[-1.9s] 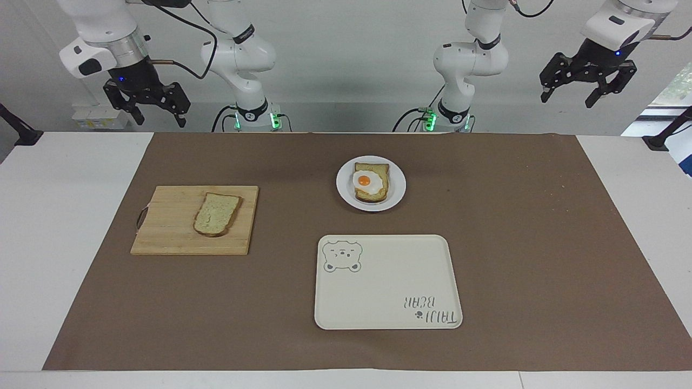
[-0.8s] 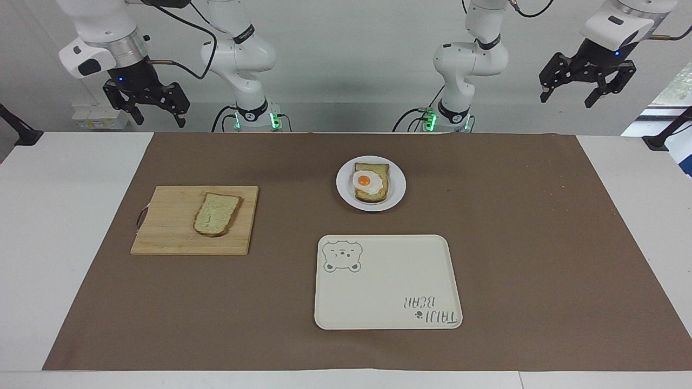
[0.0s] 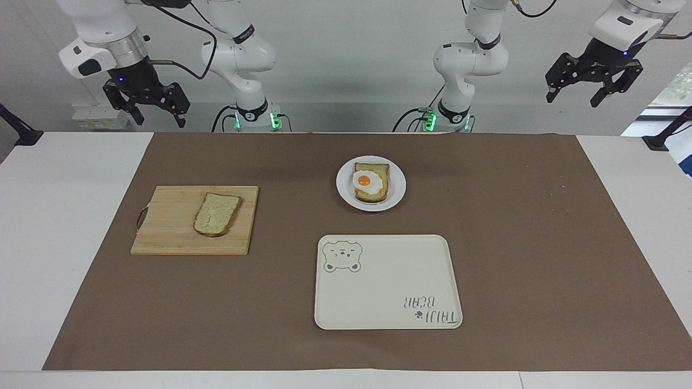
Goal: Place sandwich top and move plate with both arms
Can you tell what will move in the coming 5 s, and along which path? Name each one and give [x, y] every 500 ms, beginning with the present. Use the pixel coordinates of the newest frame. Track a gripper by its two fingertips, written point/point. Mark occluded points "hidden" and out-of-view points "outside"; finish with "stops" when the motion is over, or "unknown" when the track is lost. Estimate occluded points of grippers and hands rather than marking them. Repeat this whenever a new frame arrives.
robot's right gripper: [142, 122]/[181, 124] [142, 122]/[181, 124] [142, 122]/[181, 124] [141, 125]/[180, 128] [136, 136]/[174, 140] [142, 170]/[178, 174] [158, 203]/[190, 207] [174, 212]/[204, 215] [182, 218]/[209, 222] [194, 221]/[209, 223] [197, 222]/[202, 223]

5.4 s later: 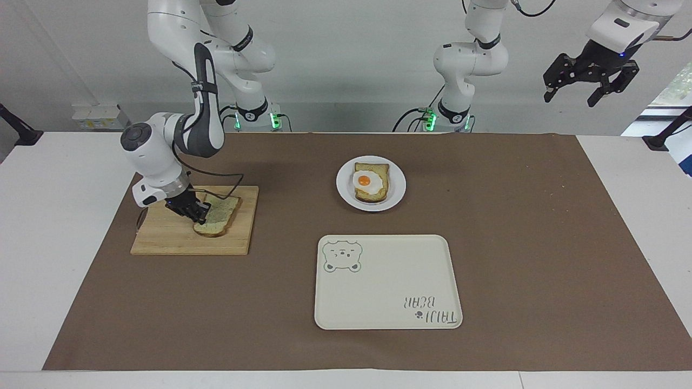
plain bread slice: [217, 214] [209, 200] [218, 188] [246, 179] [289, 173] [326, 171] [364, 172] [379, 178] [378, 182] stops
robot's right gripper: [197, 222]/[200, 223] [189, 207]/[192, 207] [197, 193]/[200, 192] [224, 186]/[227, 186] [270, 181]/[273, 180] [322, 178]/[325, 177] [358, 176]/[361, 175] [367, 184]/[370, 183] [365, 189]/[368, 188] [364, 191]/[366, 190] [359, 194]/[368, 191]

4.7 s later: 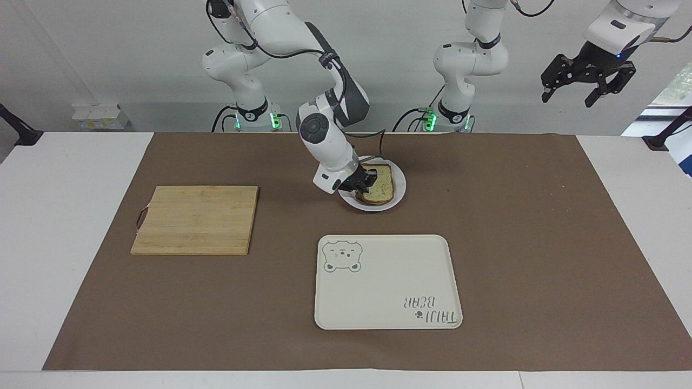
robot's left gripper: [547, 99]/[588, 102] [547, 98]/[587, 102] [548, 98]/[588, 102] [550, 100]/[591, 103] [544, 106]/[584, 110] [503, 143]/[532, 152] [474, 154]/[493, 167] [457, 159]/[469, 175] [442, 162]/[450, 178] [416, 172]/[425, 187] [405, 181]/[412, 193]
robot's right gripper: [363, 193]/[366, 192] [347, 198]/[367, 193] [318, 205]/[347, 198] [281, 188]/[313, 183] [248, 172]/[280, 170] [209, 164]/[241, 165] [181, 161]/[214, 162] [169, 154]/[205, 156] [163, 147]/[201, 148] [144, 107]/[184, 110] [143, 105]/[183, 108]

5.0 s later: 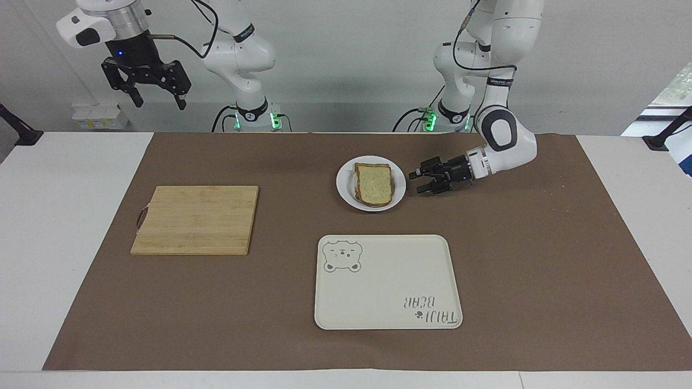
plain bread slice: [374, 185] [374, 185] [372, 184] [372, 184] [378, 186] [389, 198] [394, 227] [395, 233] [397, 275] [396, 282] [394, 280]
round white plate: [371, 184] [371, 184] [370, 183] [370, 183] [375, 185] [385, 197] [387, 225] [388, 231] [390, 272] [391, 280] [389, 278]
bread slice with fried egg: [371, 183] [371, 183] [370, 182] [370, 182] [375, 184] [385, 196] [387, 223] [388, 229] [390, 270] stops
robot's left gripper: [405, 181]/[412, 193] [398, 184]/[402, 190] [398, 185]/[399, 186] [398, 185]/[398, 186] [403, 186]/[403, 186] [417, 197]/[417, 198] [423, 222]/[423, 223] [429, 254]/[429, 254] [427, 270]/[428, 271] stops
robot's right gripper: [143, 105]/[183, 108] [146, 112]/[186, 114] [146, 116]/[186, 118] [149, 116]/[188, 119] stops

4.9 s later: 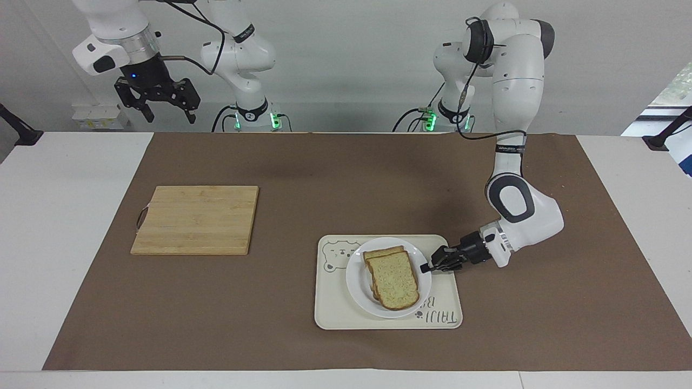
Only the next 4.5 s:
robot's left gripper: [424, 271]/[425, 271] [425, 267]/[436, 274] [436, 259]/[454, 268] [468, 246]/[498, 257] [514, 210]/[555, 220] [534, 151]/[577, 161] [538, 110]/[580, 120] [544, 96]/[585, 105] [546, 110]/[588, 117] [536, 127]/[576, 133]

